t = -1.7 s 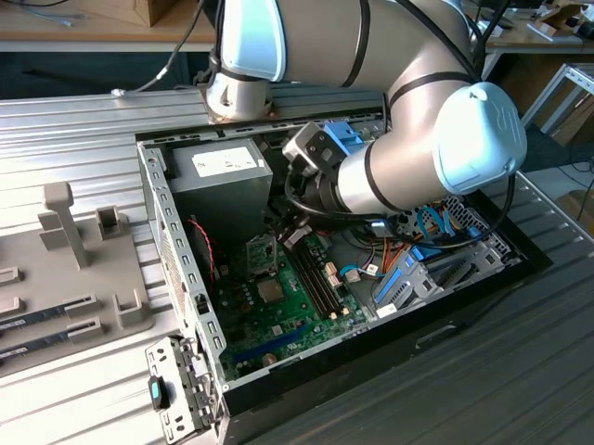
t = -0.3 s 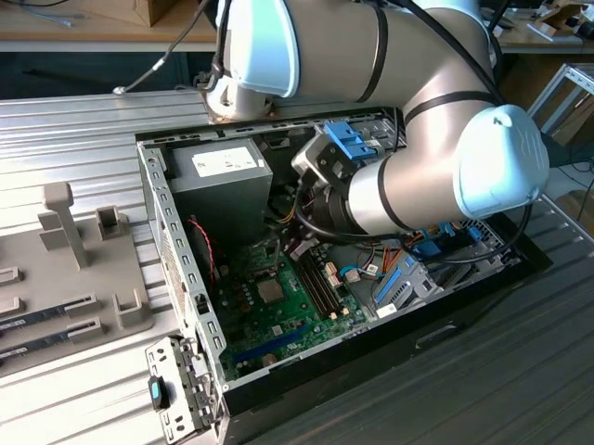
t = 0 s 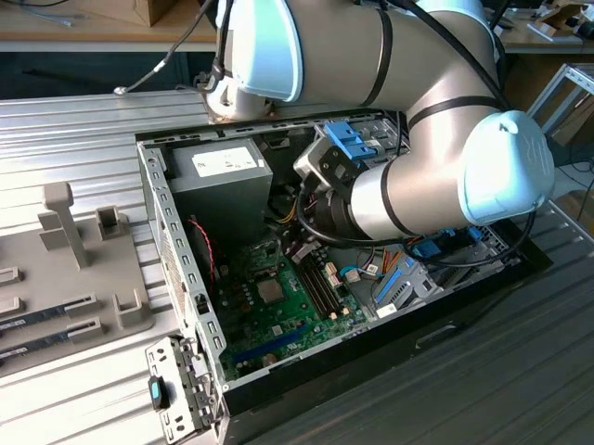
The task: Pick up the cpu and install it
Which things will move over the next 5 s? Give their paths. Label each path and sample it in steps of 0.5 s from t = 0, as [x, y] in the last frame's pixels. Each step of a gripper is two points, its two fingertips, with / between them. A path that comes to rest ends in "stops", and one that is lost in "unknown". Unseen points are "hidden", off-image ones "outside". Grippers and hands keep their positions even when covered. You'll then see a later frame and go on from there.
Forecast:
gripper: [281, 237]/[281, 237] [282, 239]/[282, 239] [283, 240]/[283, 241] [284, 242]/[283, 242] [284, 243]/[284, 243] stops

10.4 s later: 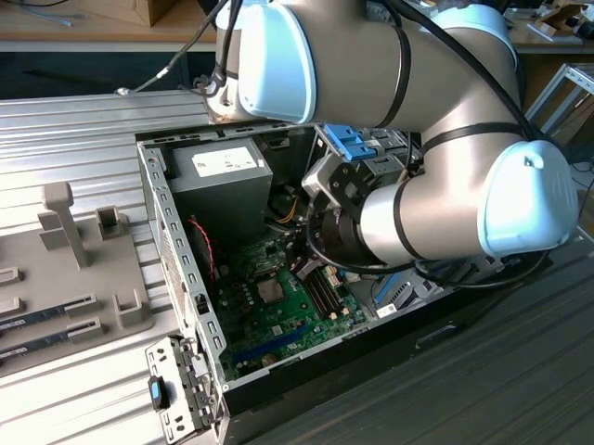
metal CPU socket load plate: [262, 263] [262, 264] [265, 274] [270, 290] stops
gripper: [285, 246]/[284, 247] [283, 247]/[283, 247] [285, 247]/[285, 247] [292, 244]/[292, 244] [295, 243]/[294, 243] [294, 245]/[294, 245] [295, 255]/[295, 255] [290, 255]/[290, 255] [279, 257]/[279, 257] [275, 257]/[275, 257] [273, 261]/[273, 261]

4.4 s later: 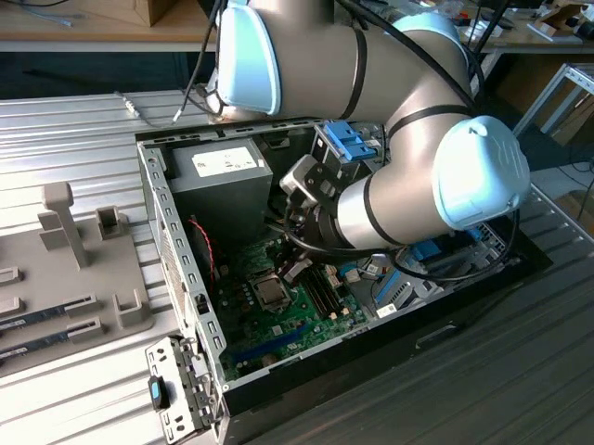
gripper: [276, 257]/[276, 258] [273, 259]/[273, 259] [276, 270]/[275, 271] [278, 280]/[278, 280] [282, 286]/[282, 286] [287, 286]/[286, 286] [291, 281]/[283, 290] [298, 284]/[290, 292] [302, 283]/[293, 291] [301, 282]/[292, 289] [294, 280]/[284, 287]

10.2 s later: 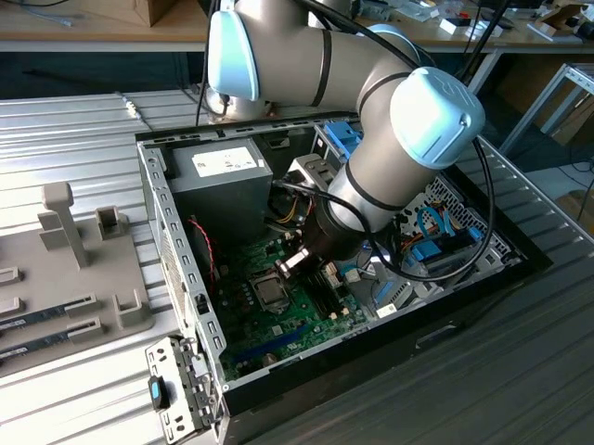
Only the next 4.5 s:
gripper: [292, 282]/[289, 283] [292, 281]/[289, 283] [292, 279]/[289, 280] [289, 273]/[286, 274] [288, 267]/[285, 269] [287, 261]/[284, 263] [287, 261]/[284, 262] [288, 258]/[285, 259] [288, 256]/[285, 258] [286, 253]/[283, 254]

